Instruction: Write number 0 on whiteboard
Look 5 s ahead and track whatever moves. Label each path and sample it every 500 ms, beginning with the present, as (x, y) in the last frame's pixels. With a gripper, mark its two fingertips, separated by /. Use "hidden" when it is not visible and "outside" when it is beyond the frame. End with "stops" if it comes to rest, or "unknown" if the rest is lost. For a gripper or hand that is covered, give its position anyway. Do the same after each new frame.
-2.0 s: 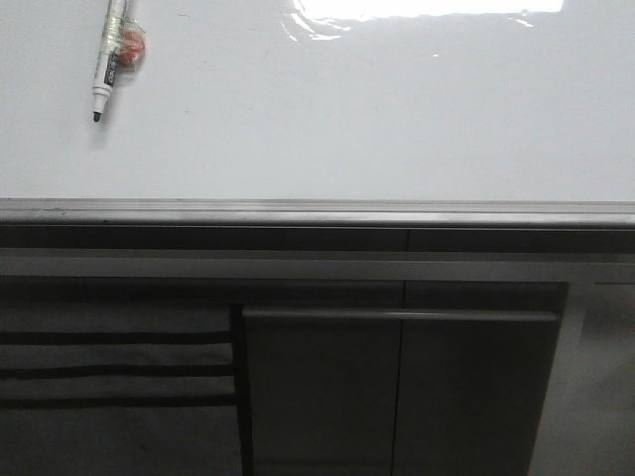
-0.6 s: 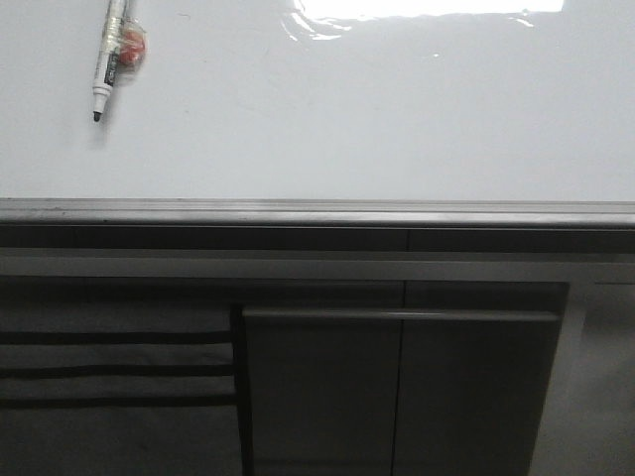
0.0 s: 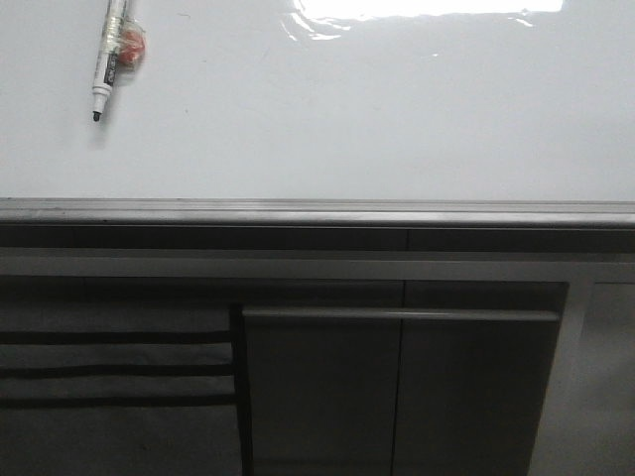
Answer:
white marker with taped red magnet: (113, 50) (113, 50) (113, 50) (113, 50) (113, 50) (112, 50) (113, 50) (113, 50) (151, 63) (252, 80) (290, 12)
left gripper: outside outside outside (39, 65)/(0, 61) (115, 78)/(49, 78) (116, 83)/(66, 81) (114, 84)/(80, 79) (112, 85)/(93, 78) (127, 108)/(113, 91) (175, 151)/(167, 114) (195, 83)/(192, 46)
right gripper: outside outside outside outside outside outside outside outside outside (621, 22)/(591, 16) (556, 4)/(518, 0)

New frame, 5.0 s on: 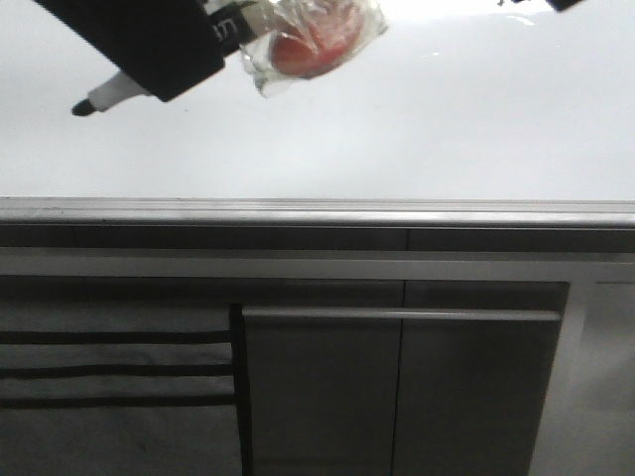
white marker with taped red magnet: (290, 12) (273, 0) (268, 0) (263, 0) hidden (541, 33) (492, 71) (443, 110) (417, 87) (415, 29) (420, 56)
left gripper: (195, 83)/(192, 46) (177, 56)/(177, 20) (165, 59)/(167, 24) (165, 59)/(165, 22) outside outside outside outside outside outside (182, 84)/(154, 71)
right gripper: (556, 4)/(518, 0) outside (382, 6)/(369, 0) (377, 4)/(363, 0) outside (613, 61)/(591, 36) (550, 90)/(528, 67) (488, 118)/(464, 99) (460, 91)/(435, 74) (470, 35)/(448, 17) (498, 69)/(480, 33)

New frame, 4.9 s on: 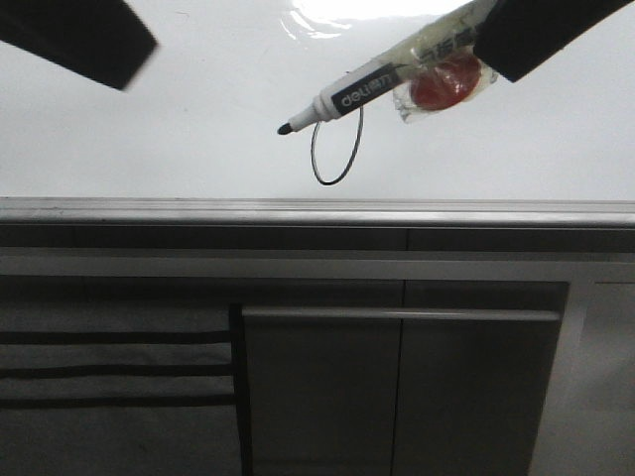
white marker with taped red magnet: (425, 58) (403, 48) (403, 48) (340, 40) (196, 32) (124, 42) (133, 53) (138, 60) stops
left gripper: (139, 67)/(109, 61) (354, 149)/(332, 107) (351, 135)/(333, 95) (300, 113)/(284, 79) (188, 91)/(169, 72) (132, 86)/(104, 77) (133, 76)/(95, 72) (134, 69)/(89, 68) outside outside outside
right gripper: (502, 71)/(484, 36) (480, 59)/(462, 24) (480, 59)/(462, 24) (480, 59)/(462, 24) outside outside outside outside outside outside outside

